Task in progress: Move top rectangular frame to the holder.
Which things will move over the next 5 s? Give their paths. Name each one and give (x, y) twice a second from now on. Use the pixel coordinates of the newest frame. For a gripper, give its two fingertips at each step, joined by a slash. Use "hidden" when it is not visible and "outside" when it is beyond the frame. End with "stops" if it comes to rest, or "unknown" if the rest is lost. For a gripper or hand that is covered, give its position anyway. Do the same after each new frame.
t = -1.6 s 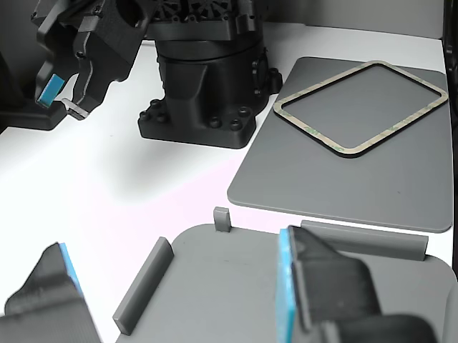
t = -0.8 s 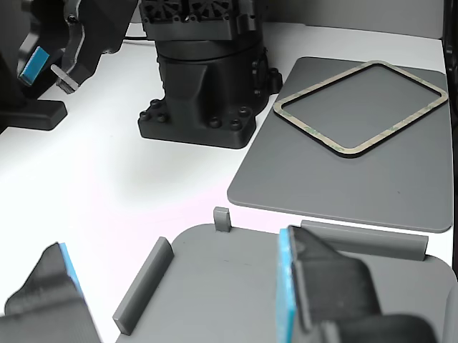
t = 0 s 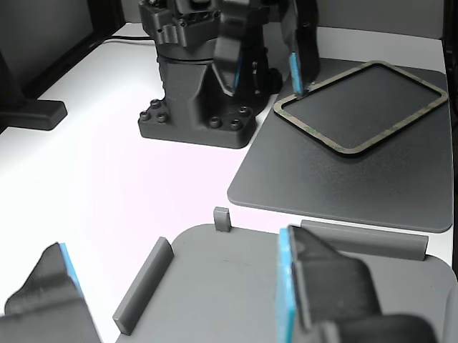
left gripper: (231, 95)/(299, 97) (268, 103)/(323, 101) (305, 112)/(346, 106) (317, 120)/(352, 112) (312, 128)/(346, 121) (308, 136)/(339, 129) (309, 138)/(338, 132) (310, 141)/(336, 135) (313, 143)/(335, 137) (317, 145)/(333, 139) (321, 146)/(331, 141)

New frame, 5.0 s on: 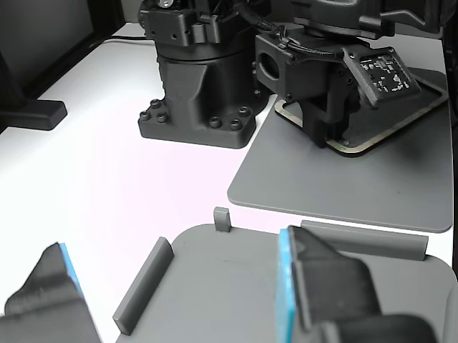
rectangular frame with beige tape: (364, 104) (382, 91) (396, 88) (391, 130) (386, 172) (349, 220) (311, 268) (304, 287) (302, 291) (301, 296) (301, 300)
left gripper: (321, 146)/(331, 141) (338, 128)/(349, 123) (342, 120)/(354, 116) (293, 155)/(311, 155) (243, 190)/(268, 193) (184, 231)/(206, 236) (124, 272)/(144, 279) (120, 294)/(140, 301) (118, 297)/(138, 304) (119, 301)/(138, 307) (122, 306)/(140, 312)

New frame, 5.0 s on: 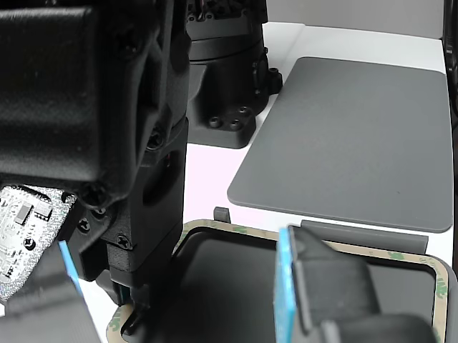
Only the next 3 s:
left gripper: (122, 306)/(140, 312) (108, 297)/(143, 312) (94, 288)/(145, 312) outside outside outside (41, 106)/(78, 119)

